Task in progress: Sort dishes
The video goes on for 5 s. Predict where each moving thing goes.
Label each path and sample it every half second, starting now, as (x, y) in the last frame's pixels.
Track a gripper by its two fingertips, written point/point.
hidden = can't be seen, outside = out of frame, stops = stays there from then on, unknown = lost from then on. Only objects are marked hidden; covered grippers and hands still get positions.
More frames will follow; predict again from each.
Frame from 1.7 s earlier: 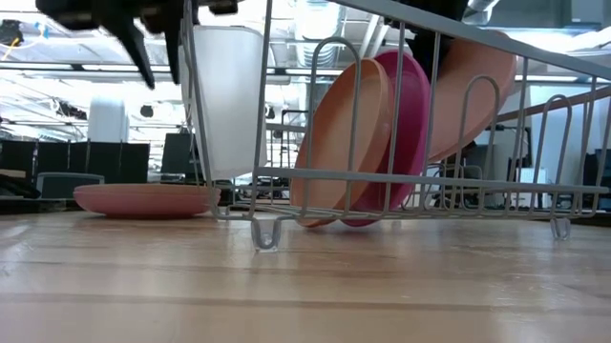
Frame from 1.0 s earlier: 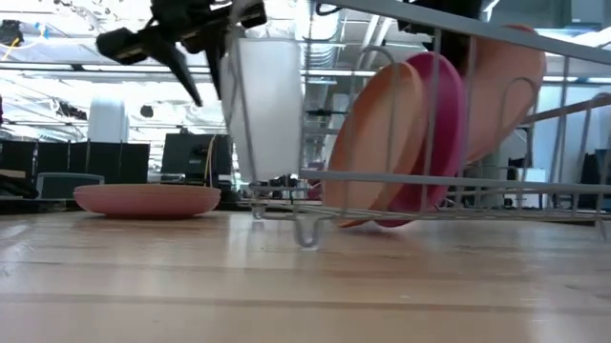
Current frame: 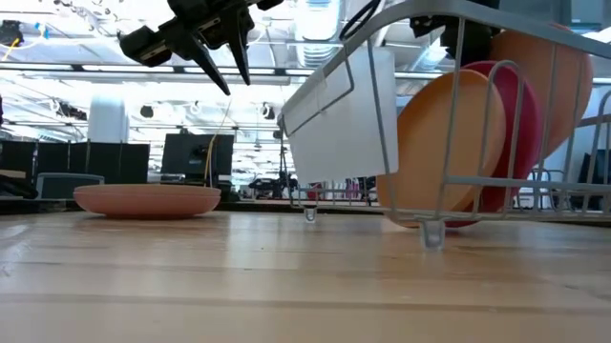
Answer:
wire dish rack: (473, 129) (468, 129) (466, 129) (461, 129) stops
orange plate: (442, 148) (436, 147) (433, 147) (428, 146) stops
magenta plate: (483, 143) (475, 142) (472, 142) (466, 143) stops
salmon plate: (532, 98) (529, 102) (534, 108) (528, 117) (525, 120) (519, 129) (506, 145) stops
robot's left gripper: (229, 91)/(246, 83) (235, 89)/(251, 80) (238, 86)/(253, 77) (235, 87)/(250, 77) (235, 87)/(250, 77) (234, 86)/(249, 76) (233, 86)/(249, 76) (231, 84)/(247, 74) (208, 87)/(223, 79) (200, 93)/(214, 86) (158, 103)/(171, 98)
robot's right gripper: (464, 95)/(465, 94) (467, 96)/(467, 95) (475, 102)/(476, 102) (467, 108)/(469, 107) (466, 109)/(469, 108) (465, 108)/(469, 107) (463, 109)/(472, 106) (446, 70)/(461, 73) outside/(477, 8) (502, 48)/(519, 62) (505, 80)/(525, 94)

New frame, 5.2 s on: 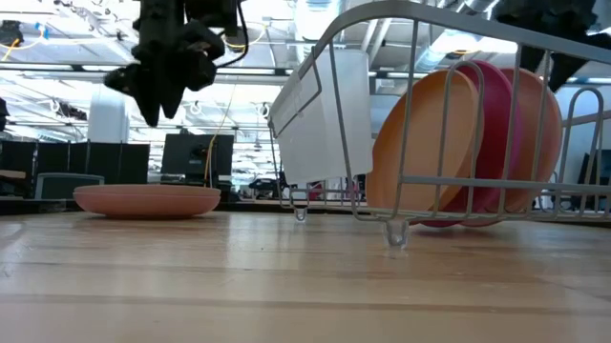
wire dish rack: (458, 129) (458, 129) (458, 129) (430, 127) (403, 126) stops
orange plate: (425, 146) (425, 146) (425, 146) (382, 144) (366, 142) stops
magenta plate: (463, 143) (463, 143) (463, 143) (425, 138) (411, 136) stops
salmon plate: (506, 145) (506, 145) (506, 145) (474, 140) (463, 138) stops
salmon plate: (147, 196) (147, 196) (147, 196) (147, 196) (147, 196) (147, 196) (147, 196) (147, 177) (147, 158) (172, 115) (236, 37)
robot's left gripper: (151, 124)/(166, 117) (162, 139)/(172, 131) (161, 139)/(171, 131) (159, 133)/(165, 123) (161, 159)/(159, 155) (154, 180)/(148, 177) (146, 188)/(143, 188) (147, 172)/(147, 172) (159, 140)/(159, 140) (175, 79)/(175, 79) outside
robot's right gripper: (522, 88)/(546, 98) (534, 122)/(565, 127) (558, 120)/(583, 122) (549, 105)/(574, 109) (579, 97)/(608, 99) (584, 80)/outside (571, 74)/(607, 89) (550, 49)/(583, 71) (520, 19)/(548, 47) outside/(464, 12) outside

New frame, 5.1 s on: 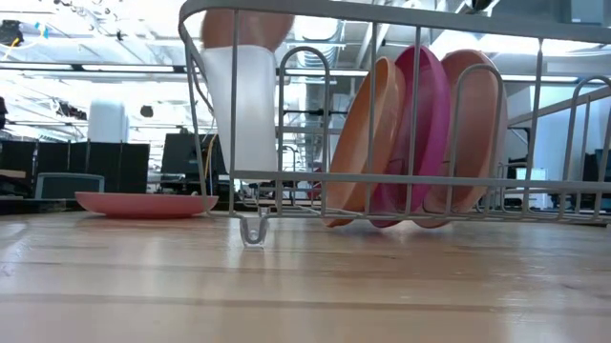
salmon plate: (248, 21) (309, 7) (339, 13) (347, 16) (345, 10) (346, 6) (365, 12) (389, 14) (415, 14) (446, 12) (467, 10)
robot's right gripper: outside outside outside/(392, 4) outside/(394, 11) outside/(394, 10) outside/(395, 9) outside/(409, 10) (429, 5)/(435, 16) (447, 6)/(454, 17) (488, 6)/(495, 17) outside

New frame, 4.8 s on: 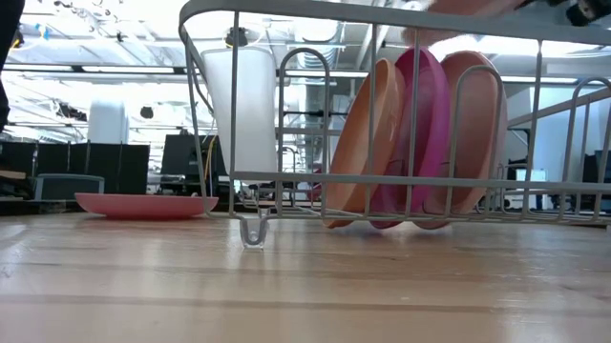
salmon plate: (467, 10) hidden (466, 0) (475, 2) (504, 17) (537, 36) (537, 39) (527, 38) (514, 31) (508, 25) (505, 26)
robot's right gripper: outside/(514, 6) outside outside outside (540, 6)/(545, 13) (536, 34)/(542, 40) (526, 39)/(532, 44) (521, 43)/(528, 48) (508, 27)/(515, 33) (503, 35)/(507, 38) (505, 31)/(509, 35)

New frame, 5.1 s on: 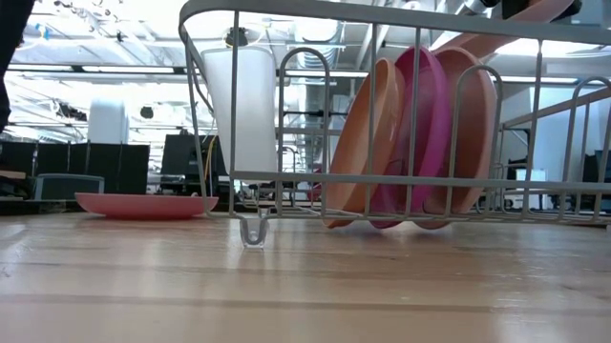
salmon plate: (505, 26) (498, 25) (475, 7) (445, 1) (436, 0) (406, 0) (404, 0) (404, 0) (404, 0) (412, 0) hidden
robot's left gripper: outside outside (396, 18)/outside (387, 32)/(403, 12) (396, 20)/(397, 19) outside (398, 7)/(398, 6) (398, 9)/(399, 7) outside outside outside
robot's right gripper: (504, 31)/(508, 35) (501, 26)/(504, 30) (498, 14)/(501, 18) (482, 0)/(484, 5) outside/(481, 3) outside outside outside outside outside outside

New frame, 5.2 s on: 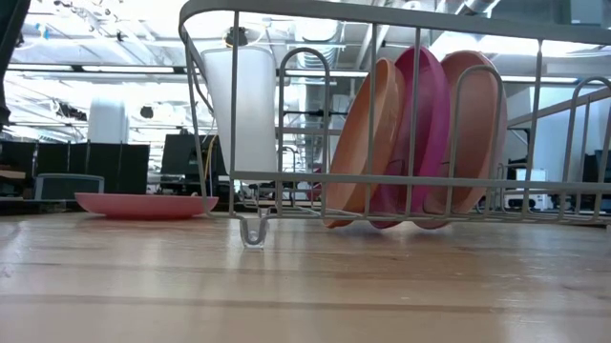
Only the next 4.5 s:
wire dish rack: (403, 126) (403, 126) (403, 126) (401, 126) (398, 126) (355, 127) (334, 128) stops
orange plate: (366, 142) (366, 142) (366, 142) (364, 142) (362, 143) (320, 143) (299, 143) stops
magenta plate: (411, 136) (411, 136) (411, 136) (409, 136) (407, 136) (365, 136) (344, 136) stops
salmon plate: (463, 138) (463, 138) (463, 138) (461, 138) (459, 138) (414, 138) (391, 138) stops
salmon plate: hidden hidden hidden hidden hidden hidden (417, 0) (429, 10) (446, 24) (463, 39)
robot's left gripper: outside outside (244, 2)/outside (191, 69)/(222, 60) (191, 113)/(223, 108) (152, 106)/(179, 109) (162, 71)/(187, 66) (173, 75)/(197, 69) (170, 101)/(193, 99) (143, 93)/(162, 96)
robot's right gripper: outside outside outside outside outside outside outside outside (471, 21)/(475, 24) (482, 33)/(488, 36)

